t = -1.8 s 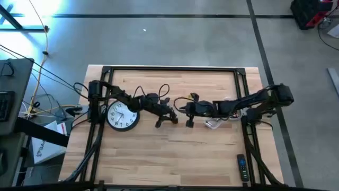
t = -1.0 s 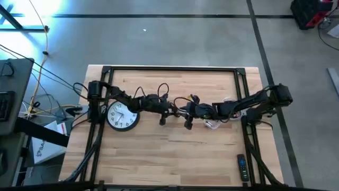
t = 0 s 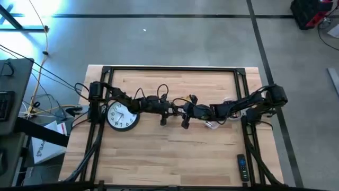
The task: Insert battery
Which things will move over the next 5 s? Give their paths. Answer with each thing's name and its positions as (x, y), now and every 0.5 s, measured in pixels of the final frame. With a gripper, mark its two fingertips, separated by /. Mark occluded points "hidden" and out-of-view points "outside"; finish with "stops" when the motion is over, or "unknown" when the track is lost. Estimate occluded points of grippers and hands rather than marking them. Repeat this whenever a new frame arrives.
black flashlight body: (175, 111) (175, 111) (175, 111) (176, 110) (175, 114) (174, 121) (173, 131) (174, 123) (174, 122) (171, 119) (169, 117)
small black flashlight cap: (176, 113) (176, 113) (176, 112) (176, 112) (176, 115) (175, 123) (174, 127) (178, 123) (188, 101) (185, 101) (180, 104)
white battery holder: hidden hidden hidden hidden hidden hidden (173, 132) (175, 123) (175, 122) (173, 119) (170, 117)
left gripper: (175, 114)/(176, 109) (175, 114)/(176, 109) (175, 114)/(176, 109) (175, 114)/(176, 108) (175, 117)/(176, 112) (173, 125)/(176, 120) (171, 136)/(175, 131) (173, 127)/(175, 122) (174, 125)/(176, 121) (171, 123)/(173, 118) (169, 120)/(171, 115)
right gripper: (175, 112)/(177, 107) (174, 112)/(176, 106) (174, 112)/(176, 105) (174, 112)/(176, 107) (174, 116)/(175, 111) (174, 124)/(173, 119) (175, 129)/(173, 125) (179, 125)/(176, 120) (187, 103)/(187, 99) (183, 103)/(184, 99) (179, 106)/(180, 102)

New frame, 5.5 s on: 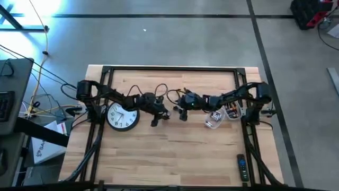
black flashlight body: (167, 115) (166, 111) (166, 112) (166, 112) (167, 113) (173, 112) (172, 115) (171, 117) (172, 116) (174, 112) (179, 99)
white battery holder: (168, 114) (165, 110) (164, 111) (164, 112) (165, 112) (171, 111) hidden hidden hidden hidden (175, 114)
left gripper: (167, 118)/(169, 113) (167, 114)/(167, 108) (168, 114)/(168, 109) (168, 115)/(168, 110) (169, 116)/(169, 110) (164, 112)/(164, 106) (165, 116)/(167, 109) (167, 118)/(169, 112) (168, 119)/(170, 112) (163, 118)/(165, 112) (163, 118)/(164, 111)
right gripper: (174, 110)/(175, 105) (172, 118)/(174, 109) (168, 119)/(171, 110) (165, 118)/(168, 110) (165, 116)/(167, 110) (170, 114)/(171, 110) (169, 117)/(169, 112) (169, 119)/(168, 114) (171, 118)/(169, 114) (173, 114)/(171, 109) (177, 101)/(177, 96)

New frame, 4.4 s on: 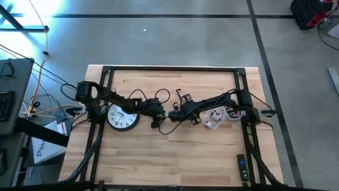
black flashlight body: (173, 114) (178, 101) (178, 98) stops
left gripper: (164, 118)/(165, 112) (163, 118)/(164, 112) (163, 118)/(165, 111) (164, 118)/(166, 111) (169, 117)/(169, 110) (172, 118)/(172, 111) (174, 118)/(174, 112) (173, 117)/(173, 114) (174, 117)/(173, 114) (174, 118)/(174, 114) (175, 120)/(174, 117)
right gripper: (172, 117)/(170, 112) (176, 103)/(176, 99) (176, 100)/(176, 96) (176, 101)/(175, 95) (175, 106)/(172, 96) (183, 115)/(182, 104) (189, 121)/(189, 110) (191, 119)/(193, 108) (190, 120)/(192, 110) (184, 124)/(186, 114) (182, 125)/(184, 116)

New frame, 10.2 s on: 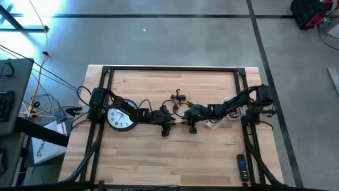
right gripper: (180, 123)/(181, 119) (180, 123)/(181, 119) (180, 123)/(181, 119) (180, 123)/(181, 119) (180, 123)/(181, 119) (180, 123)/(181, 119) (180, 124)/(181, 118) (188, 121)/(189, 115) (202, 116)/(203, 110) (210, 117)/(211, 110) (210, 119)/(212, 114)

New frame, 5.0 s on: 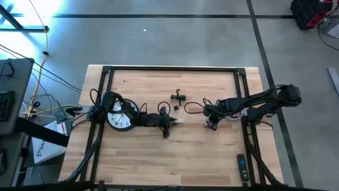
right gripper: (210, 119)/(212, 114) (211, 118)/(212, 115) (207, 115)/(208, 112) (189, 118)/(189, 115) (177, 121)/(177, 119) (175, 121)/(176, 118) stops

